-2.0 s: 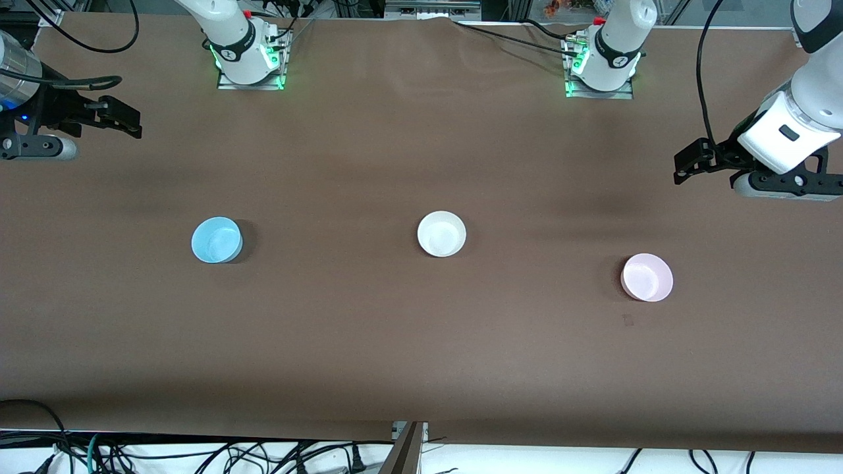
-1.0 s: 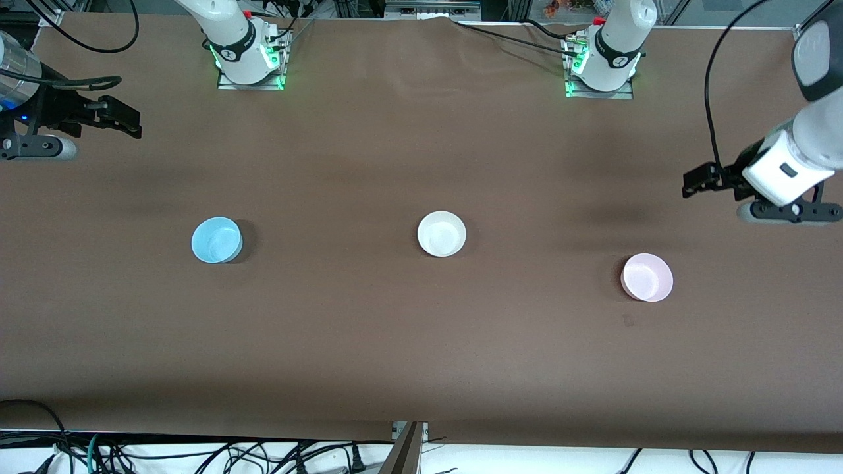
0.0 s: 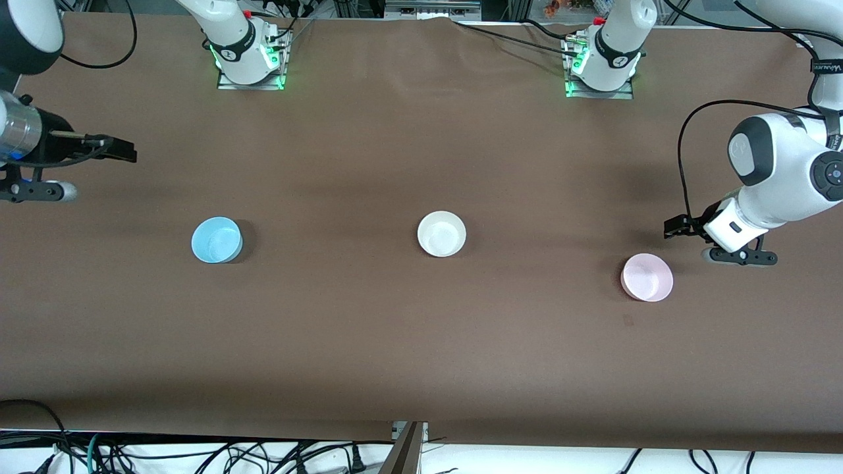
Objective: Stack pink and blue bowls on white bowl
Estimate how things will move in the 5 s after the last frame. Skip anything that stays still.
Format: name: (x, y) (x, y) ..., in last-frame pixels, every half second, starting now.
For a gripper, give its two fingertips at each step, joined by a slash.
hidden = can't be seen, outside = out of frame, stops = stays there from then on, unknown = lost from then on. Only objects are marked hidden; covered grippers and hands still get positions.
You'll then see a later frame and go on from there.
pink bowl: (647, 276) (647, 276) (647, 276) (647, 276) (647, 276) (641, 265) (643, 266) (613, 274) (555, 260) (497, 246) (458, 224)
robot's left gripper: (667, 236)/(705, 239) (663, 243)/(699, 244) (653, 254)/(684, 253) (645, 261)/(673, 260) (651, 265)/(670, 266) (660, 267)/(664, 267) (663, 269)/(664, 269) (631, 273)/(632, 273) (569, 261)/(570, 261) (514, 239)/(515, 238) (476, 215)/(477, 215)
robot's right gripper: (81, 154)/(132, 157) (74, 179)/(120, 177) (102, 220)/(141, 219) (143, 245)/(177, 243) (169, 246)/(199, 244) (177, 242)/(204, 237) (181, 240)/(202, 236) (193, 238)/(196, 238) (193, 237)/(194, 237) (190, 238)/(190, 238) (211, 239)/(212, 239)

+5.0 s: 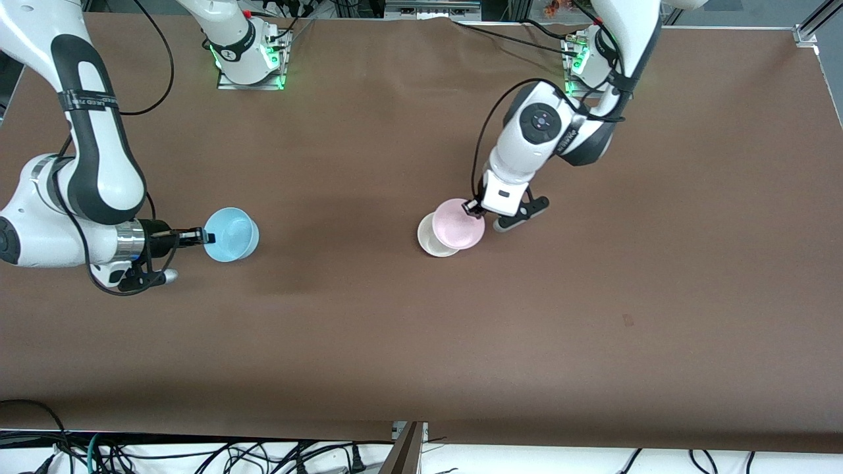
blue bowl: (230, 234) (258, 237) (269, 238) (283, 237) (295, 236) (295, 237) (295, 237) (295, 237) (306, 239) (337, 241) (398, 239)
pink bowl: (458, 224) (439, 217) (437, 221) (439, 226) (441, 231) stops
robot's left gripper: (476, 215)/(477, 215) (455, 209)/(456, 209) (453, 213)/(454, 212) (455, 217)/(456, 216) (458, 222)/(459, 222) (460, 225)/(460, 224) (456, 229)/(467, 224) (464, 249)/(479, 240) (518, 256)/(537, 239) (603, 241)/(630, 220) (639, 184)/(679, 170)
robot's right gripper: (211, 239)/(212, 239) (237, 238)/(238, 238) (248, 239)/(249, 239) (265, 236)/(266, 236) (274, 235)/(274, 235) (274, 235)/(274, 235) (273, 235)/(274, 235) (273, 235)/(274, 235) (278, 236)/(279, 236) (312, 236)/(313, 237) (379, 233)/(379, 233)

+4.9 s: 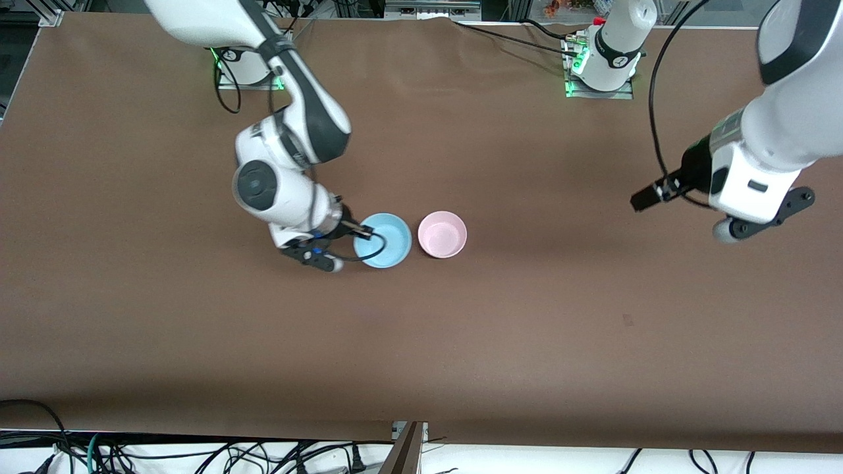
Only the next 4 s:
blue bowl: (382, 240) (439, 238) stops
robot's left gripper: (634, 205)/(670, 188) (655, 155)/(698, 146) (662, 139)/(703, 136) (669, 130)/(710, 131) (663, 127)/(708, 130) (658, 128)/(710, 136) (662, 138)/(714, 148) (664, 152)/(717, 160) (666, 160)/(719, 169)
robot's right gripper: (358, 234)/(359, 234) (418, 232)/(418, 232) (431, 227)/(432, 227) (426, 229)/(426, 229) (422, 221)/(423, 222) (416, 219)/(430, 225) (354, 228)/(391, 237) (207, 235)/(254, 227) (99, 195)/(153, 183)

